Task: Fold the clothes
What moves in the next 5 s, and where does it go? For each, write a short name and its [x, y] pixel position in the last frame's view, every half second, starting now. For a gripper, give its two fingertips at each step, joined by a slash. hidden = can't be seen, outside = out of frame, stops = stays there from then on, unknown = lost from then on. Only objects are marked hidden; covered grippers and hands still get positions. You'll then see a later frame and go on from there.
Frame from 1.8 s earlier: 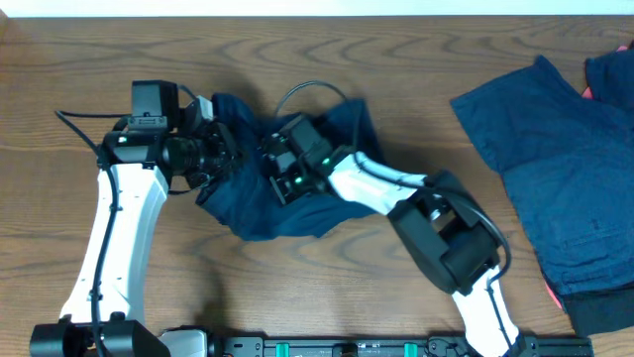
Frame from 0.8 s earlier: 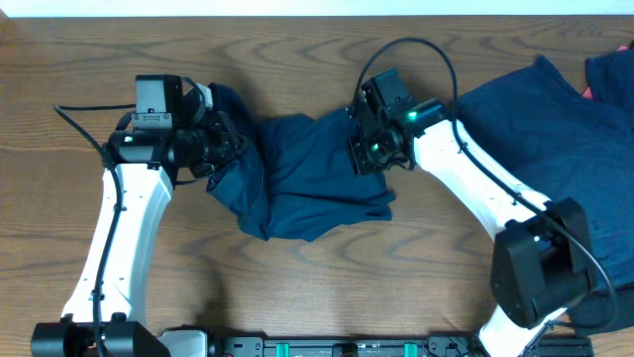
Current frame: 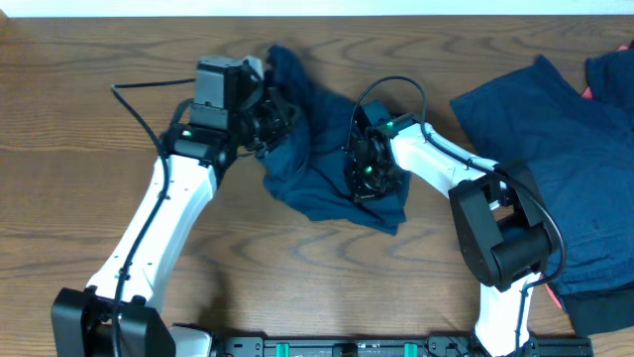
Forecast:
navy blue shorts: [334, 154] [347, 162] [353, 165] [361, 172] [370, 179] [371, 179] [373, 178] stops
robot's left gripper: [298, 108]/[299, 107] [337, 130]/[337, 130] [345, 133]/[345, 133] [356, 144]/[358, 144] [375, 166]/[390, 164] [342, 124]/[361, 120] [310, 130]/[329, 123] [323, 171]/[342, 166] [322, 197]/[343, 192] [322, 208]/[346, 204] [291, 89]/[318, 87]
robot's right gripper: [352, 202]/[353, 202] [351, 203]/[351, 203] [394, 182]/[395, 182] [429, 177]/[429, 177] [426, 186]/[426, 186] [432, 192]/[432, 192] [430, 112]/[430, 112] [406, 155]/[406, 155] [429, 186]/[429, 186] [423, 153]/[425, 153] [417, 138]/[420, 138]

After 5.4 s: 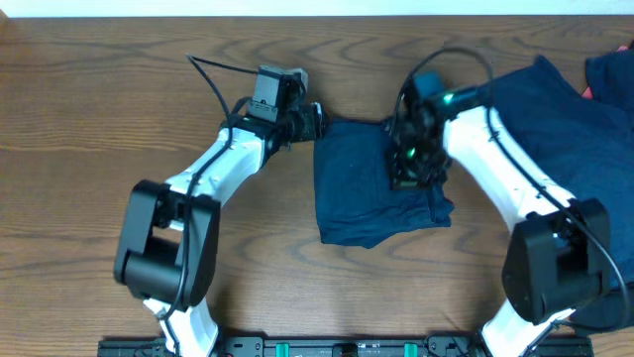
navy blue shorts: [378, 179] [376, 184] [371, 180] [365, 176] [365, 176] [365, 177] [306, 145] [180, 107] [161, 129] [159, 141] [161, 135]
robot's left gripper: [304, 121]/[327, 119] [303, 160]/[326, 160] [292, 201]/[313, 201] [289, 132]/[332, 141] [309, 134]/[344, 147] [327, 150]/[351, 160] [306, 135]/[307, 135] [130, 103]/[131, 102] [118, 141]/[121, 136] [137, 217]/[163, 179] [140, 209]/[164, 177]
robot's right gripper: [391, 193]/[394, 193] [394, 220]/[398, 220] [412, 162]/[418, 162] [409, 156]/[426, 155] [417, 139]/[442, 138] [417, 145]/[442, 145] [418, 150]/[443, 150] stops

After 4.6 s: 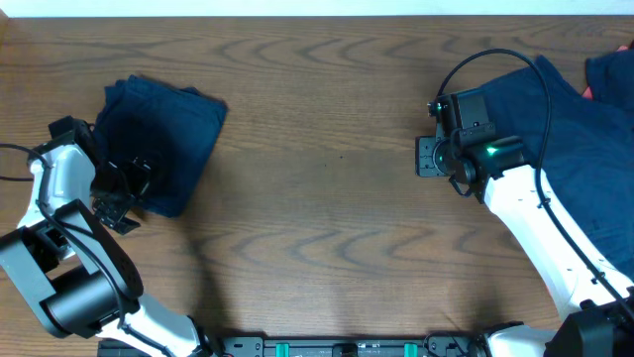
navy blue shorts: [158, 143] [161, 134] [164, 124] [163, 118] stops
robot's left gripper: [138, 218]/[165, 181] [141, 199]/[164, 169] [145, 155]/[168, 130] [155, 139]/[175, 114] [157, 177]/[184, 144] [180, 154]/[223, 138] [188, 184]/[238, 179] [159, 193]/[216, 188] [160, 203]/[215, 197] stops
robot's right gripper: [418, 153]/[443, 152] [418, 153]/[443, 152] [418, 157]/[445, 156] [418, 157]/[445, 156] [417, 156]/[458, 157] [420, 128]/[469, 132] [475, 129]/[528, 141] [505, 159]/[566, 173] [500, 193]/[561, 206] [499, 199]/[560, 212] [500, 201]/[562, 208]

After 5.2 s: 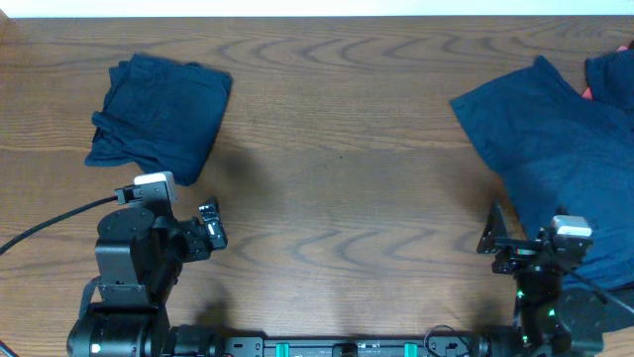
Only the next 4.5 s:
robot's left gripper: [160, 203]/[215, 196] [160, 203]/[215, 196] [160, 203]/[215, 196] [160, 203]/[215, 196] [159, 204]/[215, 197] [156, 235]/[211, 226] [161, 211]/[212, 202] [162, 201]/[216, 198] stops
robot's right gripper: [493, 201]/[554, 206] [473, 194]/[529, 194] [469, 198]/[524, 198] stops

